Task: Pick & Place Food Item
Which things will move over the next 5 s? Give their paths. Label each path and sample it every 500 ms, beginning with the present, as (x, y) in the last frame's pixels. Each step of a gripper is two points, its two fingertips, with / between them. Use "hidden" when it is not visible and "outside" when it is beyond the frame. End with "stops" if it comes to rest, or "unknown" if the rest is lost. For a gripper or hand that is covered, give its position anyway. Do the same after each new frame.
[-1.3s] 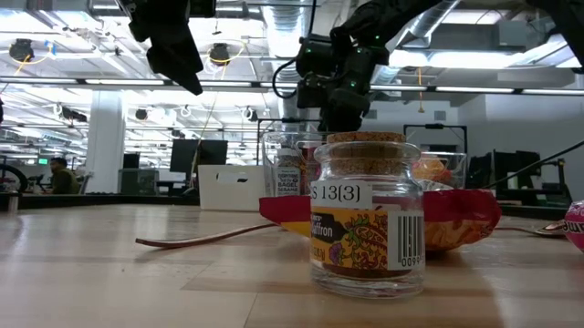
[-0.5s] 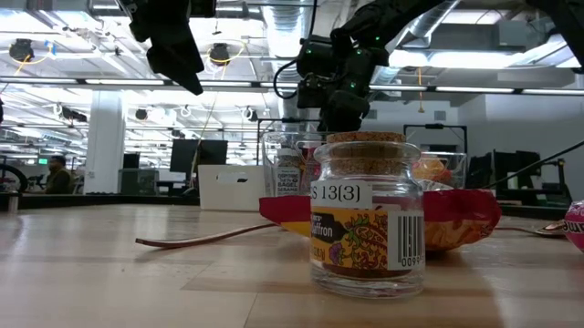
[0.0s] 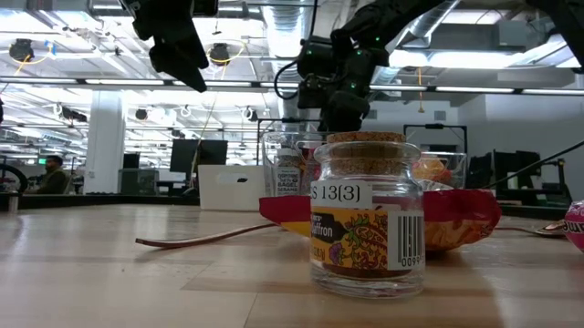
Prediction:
robot's left gripper: (205, 90)/(206, 68) (205, 90)/(206, 68) (205, 90)/(206, 68) (205, 90)/(206, 68) (205, 90)/(206, 68) (205, 90)/(206, 68) (205, 90)/(206, 68) (206, 90)/(207, 69) (208, 89)/(210, 67) (207, 101)/(209, 79) (206, 109)/(208, 86)
robot's right gripper: (324, 163)/(321, 167) (325, 164)/(322, 167) (326, 164)/(323, 168) (329, 165)/(329, 169) (326, 164)/(327, 169) (325, 163)/(326, 169) (331, 164)/(332, 170) (334, 162)/(334, 170) (339, 168)/(343, 173) (341, 172)/(346, 170) (332, 152)/(343, 153)

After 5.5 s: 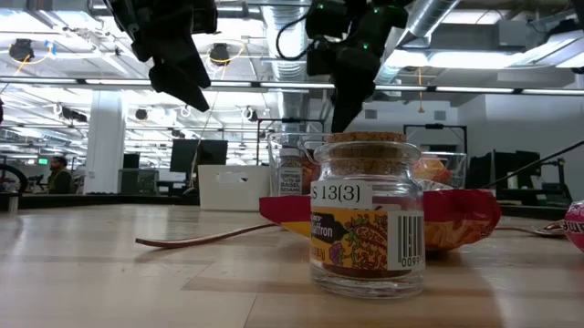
robot's left gripper: (207, 109)/(208, 86) (208, 108)/(209, 87) (209, 108)/(209, 87) (209, 107)/(209, 86) (209, 107)/(210, 86) (208, 106)/(203, 84) (215, 76)/(208, 42) (159, 60)/(139, 3) (189, 88)/(190, 15) (252, 189)/(283, 172) (246, 199)/(274, 190)
robot's right gripper: (334, 130)/(333, 138) (337, 152)/(333, 154) (334, 168)/(332, 168) (331, 181)/(331, 180) (337, 149)/(337, 150) (375, 60)/(376, 64) (434, 19)/(433, 26) (469, 20)/(466, 36) (475, 16)/(470, 33) outside/(485, 12) outside/(493, 4)

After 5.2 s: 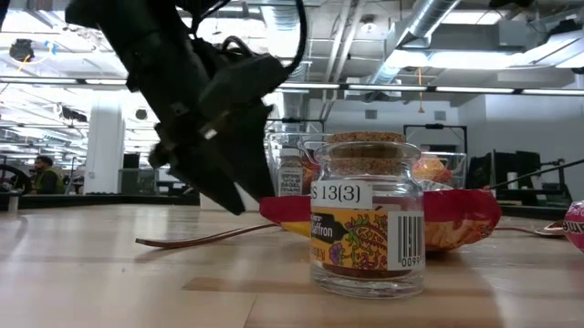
copper spoon: (219, 234) (210, 232) (201, 230) (174, 211) (136, 182) (111, 131) (153, 115) (206, 123) (236, 145) (247, 160) (244, 171)
robot's left gripper: (244, 211)/(272, 204) (249, 225)/(274, 224) (228, 232)/(241, 233) (221, 231)/(222, 231) (168, 194)/(168, 194) (135, 135)/(135, 134) (182, 118)/(182, 118) (220, 117)/(220, 117) (246, 142)/(247, 142) (257, 157)/(257, 156) (254, 164)/(254, 164)
robot's right gripper: outside/(491, 6) outside/(492, 6) outside/(492, 6) outside/(492, 6) outside/(492, 6) outside/(484, 4) outside outside/(455, 3) (427, 6)/(435, 21) (420, 5)/(428, 19) (420, 5)/(428, 20)

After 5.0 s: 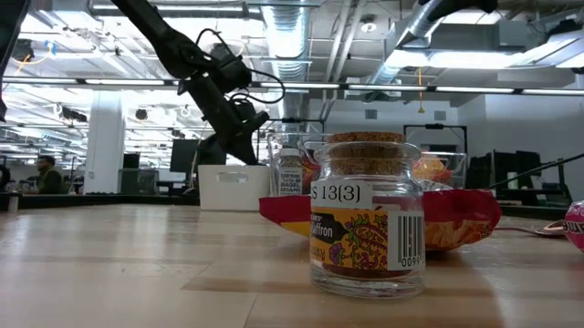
copper spoon: (531, 231) (531, 231) (531, 231) (531, 231) (531, 231) (531, 231) (531, 231) (531, 230) (529, 227) (528, 224) (516, 182)
robot's left gripper: (254, 164)/(254, 164) (248, 171)/(249, 170) (249, 170)/(250, 170) (255, 157)/(266, 153) (272, 120)/(281, 114) (281, 52)/(286, 40) (279, 37)/(283, 26) (279, 39)/(283, 28) stops
robot's right gripper: (420, 5)/(428, 20) (421, 6)/(429, 20) (421, 6)/(429, 20) (421, 6)/(429, 20) (422, 6)/(429, 20) (455, 32)/(463, 46) (519, 84)/(534, 102) (582, 151)/outside outside outside (560, 197)/(561, 197)

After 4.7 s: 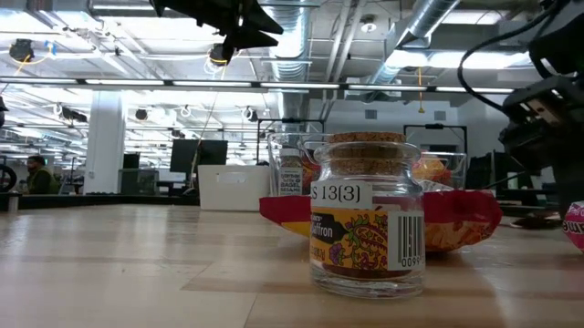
copper spoon: (527, 223) (509, 154) (491, 85) (413, 66) (336, 46) (292, 26) (275, 18) (274, 20) (274, 21) (272, 20) (265, 44)
red and orange snack bag: (381, 220) (396, 221) (411, 222) stops
robot's left gripper: (278, 42)/(282, 31) (278, 42)/(283, 29) (284, 26)/(284, 5) (293, 1)/outside (294, 1)/outside (289, 15)/outside (288, 17)/(291, 2) (286, 22)/(289, 10) (286, 23)/(288, 14) (286, 21)/(286, 21) (280, 32)/(280, 32)
robot's right gripper: (577, 219)/(580, 221) (560, 170)/(560, 170) (525, 84)/(525, 84) (454, 43)/(454, 43) (395, 46)/(395, 46) (332, 19)/(332, 19) (331, 22)/(331, 22) (330, 21)/(330, 21) (329, 20)/(329, 20) (329, 19)/(329, 19) (325, 8)/(329, 19)

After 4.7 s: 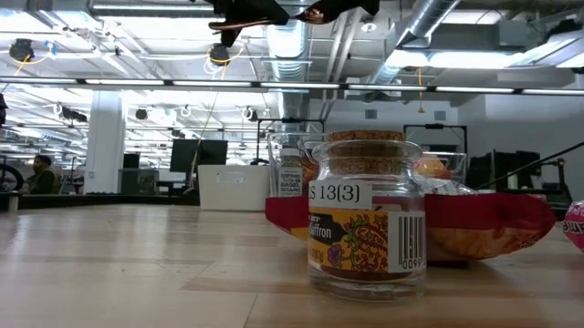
copper spoon: (270, 20) (261, 60) (252, 101) (246, 143) (240, 154) (236, 152) (237, 154) (237, 173) hidden hidden hidden
robot's left gripper: (286, 19)/(286, 19) (265, 57)/(265, 57) (239, 91)/(239, 91) (253, 146)/(254, 146) (252, 158)/(252, 158) (246, 152)/(246, 152) (246, 156)/(246, 156) (248, 171)/(248, 170) (247, 174)/(247, 174) (247, 169)/(254, 166) (252, 142)/(261, 136)
robot's right gripper: (325, 13)/(326, 16) (334, 2)/(339, 17) outside outside outside outside outside outside outside stops

